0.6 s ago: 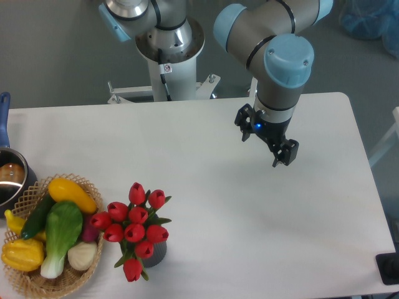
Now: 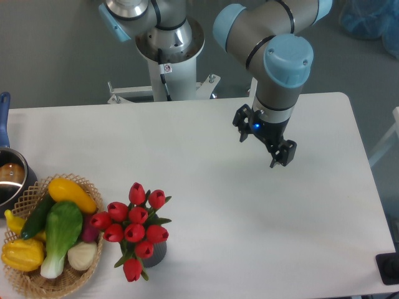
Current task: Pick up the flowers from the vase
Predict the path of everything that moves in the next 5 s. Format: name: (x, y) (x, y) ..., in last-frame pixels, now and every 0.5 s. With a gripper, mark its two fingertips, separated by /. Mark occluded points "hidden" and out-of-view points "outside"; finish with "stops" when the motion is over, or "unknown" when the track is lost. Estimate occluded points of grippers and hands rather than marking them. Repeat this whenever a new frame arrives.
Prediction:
red tulip bouquet: (133, 229) (133, 229) (133, 229) (133, 229) (133, 229) (133, 229) (132, 229) (130, 227) (129, 227) (131, 226) (132, 219)
gripper: (273, 164)/(245, 140) (245, 179)/(218, 156) (223, 192)/(194, 167) (211, 208)/(182, 181) (203, 214)/(174, 185) (183, 227)/(156, 196) (168, 229)/(143, 196) (152, 228)/(131, 198) (139, 217)/(137, 213) (141, 215)/(140, 214) (141, 208)/(141, 207)

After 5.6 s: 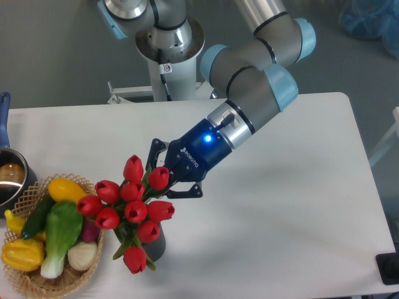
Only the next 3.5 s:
red tulip bouquet: (131, 210) (138, 195) (156, 178) (192, 172) (223, 202) (246, 210) (256, 201) (257, 188)
gripper: (138, 201)/(137, 200) (144, 190)/(143, 188) (156, 176)/(155, 174) (193, 170)/(191, 169) (234, 198)/(233, 197) (260, 196)/(260, 196) (259, 184)/(259, 184) (268, 163)/(268, 163)

